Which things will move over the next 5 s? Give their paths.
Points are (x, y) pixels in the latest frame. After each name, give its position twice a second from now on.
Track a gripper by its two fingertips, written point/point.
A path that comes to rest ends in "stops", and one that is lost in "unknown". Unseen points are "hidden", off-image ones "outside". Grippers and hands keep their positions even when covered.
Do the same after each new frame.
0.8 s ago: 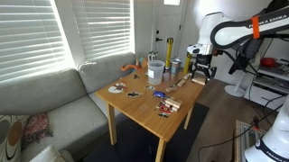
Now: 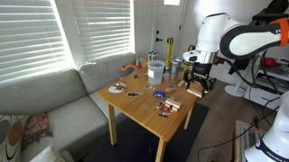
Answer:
light wooden block: (194, 93) (193, 93) (187, 95) (181, 96) (179, 96) (177, 98) stops
gripper: (188, 89)/(202, 95) (188, 89)/(201, 95) (180, 91)/(194, 97) (175, 93)/(188, 98) (173, 93)/(186, 98) (172, 95)/(185, 100) (170, 95)/(183, 100) (170, 96)/(183, 101) (170, 96)/(183, 101) (170, 96)/(183, 101) (168, 94)/(183, 100)

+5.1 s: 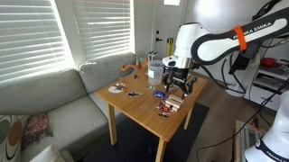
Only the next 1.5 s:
gripper: (168, 92)/(182, 98) (169, 81)/(182, 89) (175, 74)/(184, 82) (179, 70)/(182, 78)

